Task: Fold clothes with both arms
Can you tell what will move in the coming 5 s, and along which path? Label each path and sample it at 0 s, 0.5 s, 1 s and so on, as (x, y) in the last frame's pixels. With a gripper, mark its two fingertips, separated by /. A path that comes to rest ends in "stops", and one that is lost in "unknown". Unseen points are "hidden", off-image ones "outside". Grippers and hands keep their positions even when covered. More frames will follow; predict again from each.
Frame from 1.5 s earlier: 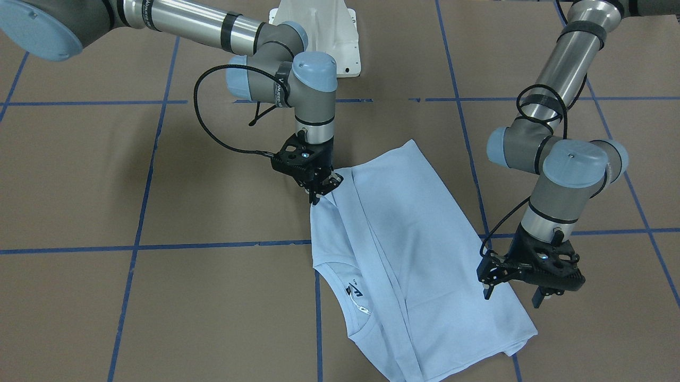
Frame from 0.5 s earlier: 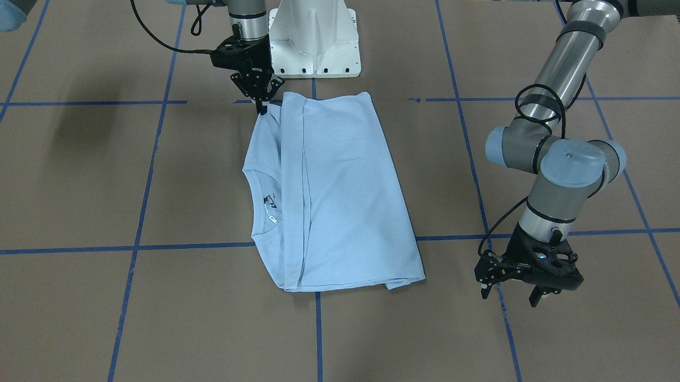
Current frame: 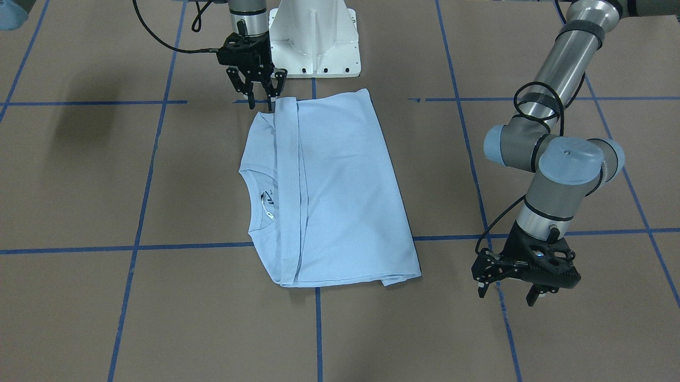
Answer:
robot's right gripper: (274, 110)/(253, 108) (290, 99)/(256, 103) (304, 98)/(273, 108) (300, 103)/(279, 110) (298, 103)/(280, 108) (298, 101)/(283, 106) (292, 104)/(291, 104) (290, 102)/(289, 102) (253, 105)/(252, 105) (240, 108)/(234, 108) (272, 106)/(242, 112)

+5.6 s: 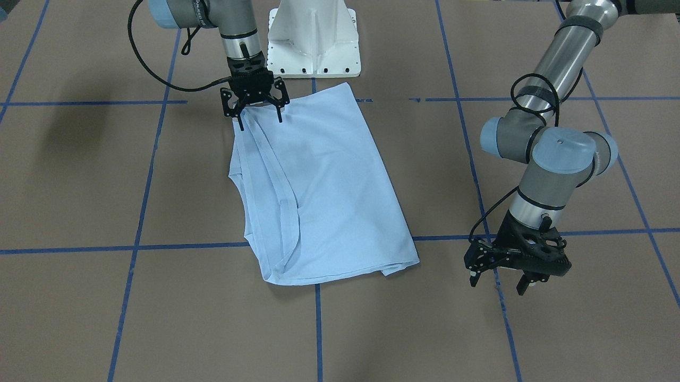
robot's left gripper: (513, 290)/(470, 282) (511, 289)/(469, 281) (510, 288)/(467, 281) (507, 287)/(465, 279) (507, 287)/(465, 279) (507, 287)/(465, 279) (508, 286)/(466, 278) (498, 278)/(457, 271) (443, 199)/(409, 190) (397, 131)/(369, 124) (366, 108)/(346, 107)
robot's right gripper: (273, 124)/(240, 133) (261, 126)/(241, 131) (257, 128)/(243, 132) (256, 129)/(245, 132) (251, 128)/(251, 128) (231, 126)/(230, 126) (236, 124)/(222, 126) (258, 114)/(224, 122) (256, 118)/(223, 126) (252, 124)/(219, 131) (251, 126)/(219, 132)

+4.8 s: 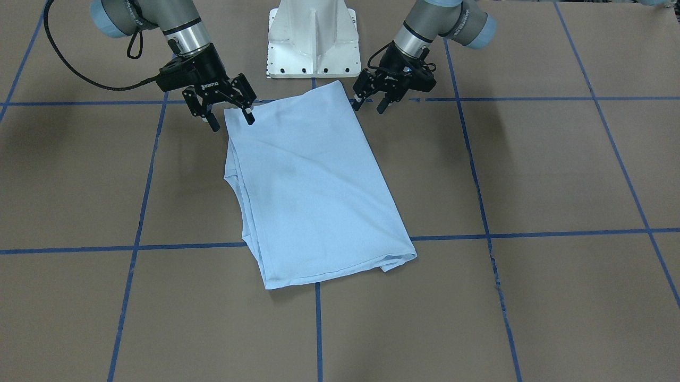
robot's left gripper: (380, 115)/(355, 111) (354, 99)/(335, 98) (349, 96)/(331, 95) (345, 97)/(328, 96) (343, 97)/(328, 96) (336, 96)/(332, 95) stops
robot's right gripper: (251, 125)/(219, 131) (251, 127)/(219, 133) (251, 128)/(219, 134) (251, 128)/(219, 134) (251, 129)/(219, 135) (249, 134)/(218, 137) (246, 132)/(221, 129) (251, 122)/(227, 116) (253, 118)/(229, 111) (265, 125)/(240, 118) (266, 127)/(246, 121)

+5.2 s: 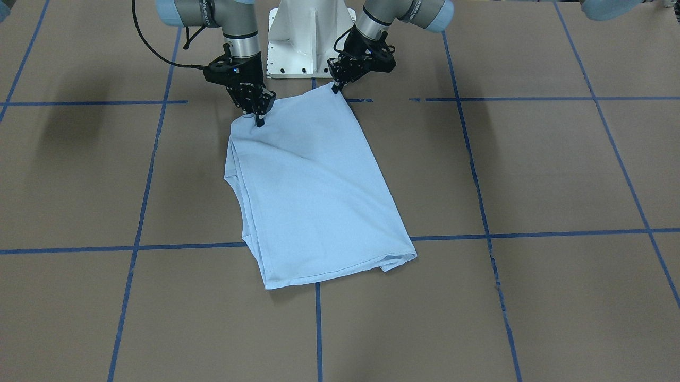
light blue T-shirt: (313, 189) (310, 175) (307, 163) (310, 166) (313, 170) (315, 177) (316, 185) (315, 188) stops
robot's left gripper: (334, 95)/(334, 95) (334, 91)/(333, 91) (337, 53)/(337, 53) (348, 42)/(348, 42) (369, 112)/(369, 112) (376, 162)/(375, 162) (378, 189)/(377, 189) (381, 192)/(380, 192) (394, 191)/(370, 190) (402, 189)/(365, 187) (402, 189)/(365, 187)
robot's right gripper: (261, 127)/(253, 125) (260, 122)/(258, 122) (253, 81)/(252, 80) (259, 71)/(258, 71) (268, 116)/(266, 116) (278, 174)/(276, 173) (288, 214)/(286, 213) (285, 222)/(282, 221) (300, 220)/(270, 214) (308, 196)/(270, 197) (305, 202)/(267, 204)

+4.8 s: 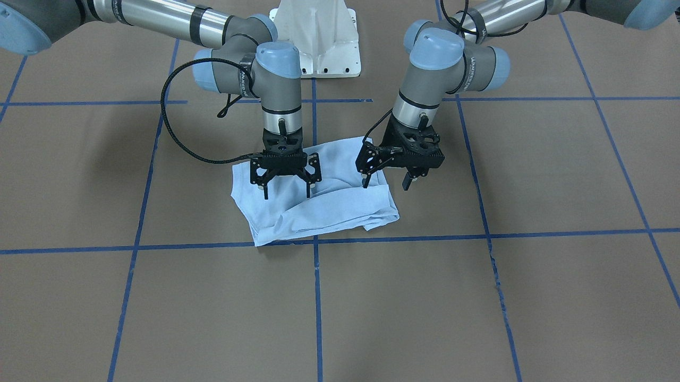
robot's left gripper: (402, 189)/(365, 187) (402, 189)/(365, 186) (402, 188)/(365, 185) (402, 186)/(365, 183) (384, 173)/(349, 170) (386, 180)/(352, 179) (393, 197)/(358, 199) (432, 247)/(395, 252) (455, 267)/(415, 270) (450, 253)/(410, 251) (450, 252)/(410, 250)
robot's right gripper: (307, 196)/(269, 198) (298, 216)/(260, 216) (276, 260)/(235, 257) (246, 299)/(198, 293) (244, 299)/(197, 296) (244, 298)/(196, 296) (243, 298)/(196, 296) (242, 298)/(195, 296) (258, 286)/(213, 283) (296, 255)/(260, 249) (288, 249)/(265, 245)

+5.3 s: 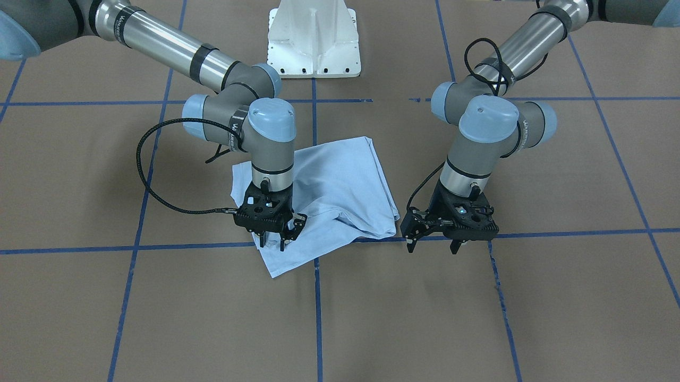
light blue T-shirt: (312, 201) (307, 208) (301, 216) (298, 219) (295, 221) stops
robot's left gripper: (450, 252)/(411, 250) (450, 252)/(411, 250) (449, 251)/(410, 249) (450, 250)/(411, 248) (449, 249)/(409, 246) (464, 228)/(423, 220) (555, 193)/(508, 181) outside/(655, 147) outside outside outside
robot's right gripper: (284, 249)/(263, 245) (271, 250)/(270, 250) (251, 263)/(250, 263) (237, 271)/(236, 271) (245, 277)/(218, 273) (222, 276)/(176, 276) (78, 248)/(25, 258) outside outside outside outside

